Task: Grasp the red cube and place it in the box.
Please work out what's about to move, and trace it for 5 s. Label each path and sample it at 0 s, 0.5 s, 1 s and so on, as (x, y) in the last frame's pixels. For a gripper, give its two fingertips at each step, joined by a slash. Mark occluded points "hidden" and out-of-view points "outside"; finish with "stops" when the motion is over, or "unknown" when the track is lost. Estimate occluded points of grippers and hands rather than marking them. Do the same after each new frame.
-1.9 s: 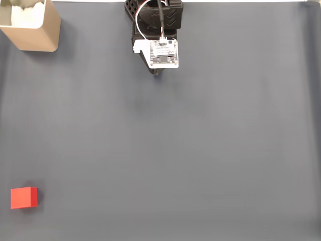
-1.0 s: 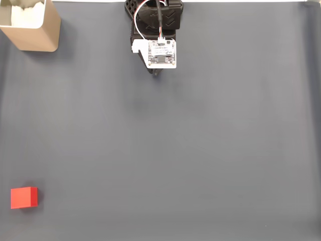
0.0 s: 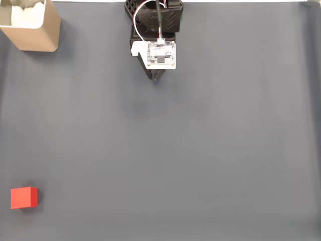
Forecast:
black robot gripper: (151, 79)/(155, 80) (146, 89)/(151, 90) (118, 98)/(124, 101) (77, 109)/(83, 115) (46, 127)/(55, 138) (25, 160)/(45, 177) (1, 166)/(29, 193) (0, 172)/(26, 201) (0, 180)/(34, 210) (0, 184)/(36, 214) (1, 186)/(37, 216)

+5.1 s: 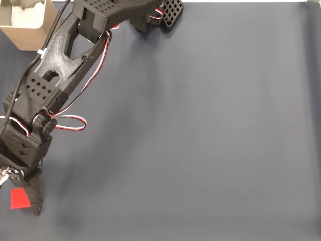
red cube: (24, 198) (24, 198) (24, 198) (24, 198) (26, 199) (28, 200) (31, 202) (31, 201) (32, 200) (30, 199) (32, 192)
black robot gripper: (1, 187)/(38, 216) (9, 184)/(51, 207) (10, 184)/(51, 207) (9, 189)/(49, 213) (11, 192)/(51, 216) (15, 194)/(55, 218) (18, 196)/(58, 219) (18, 196)/(54, 217) (19, 196)/(50, 215) (19, 196)/(44, 212) (21, 190)/(45, 204)

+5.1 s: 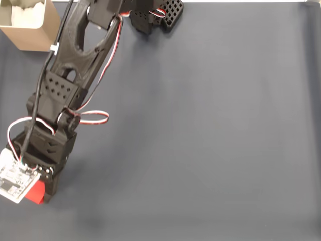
red cube: (33, 191) (31, 156) (14, 102) (4, 66) (1, 39) (1, 17) (7, 5) (12, 2) (14, 2) (16, 3) (21, 8)
black robot gripper: (22, 188)/(46, 203) (19, 155)/(43, 171) (3, 99)/(17, 118) (0, 54)/(4, 74) (0, 15)/(1, 36) (0, 1)/(0, 17) (0, 0)/(0, 8) (0, 0)/(2, 5) (1, 0)/(4, 4) (3, 0)/(6, 6) (5, 0)/(10, 11)

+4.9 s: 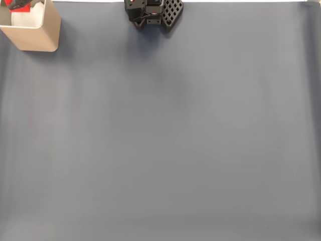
red cube: (18, 4) (34, 24) (33, 24) (33, 24) (33, 24) (33, 24) hidden hidden (33, 24) stops
black robot gripper: (5, 0)/(9, 8) (5, 0)/(15, 23) (5, 0)/(20, 33) (6, 0)/(18, 24) (6, 2)/(10, 7) (9, 24)/(11, 30) (51, 83)/(55, 88) (110, 98)/(115, 101) (160, 107)/(165, 107) (159, 99)/(164, 100) (158, 90)/(163, 91)

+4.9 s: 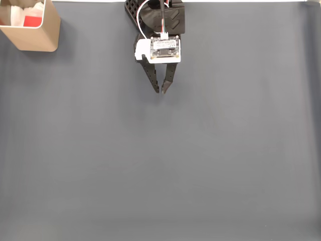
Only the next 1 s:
black robot gripper: (158, 92)/(164, 93) (156, 81)/(161, 82) (155, 75)/(160, 76)

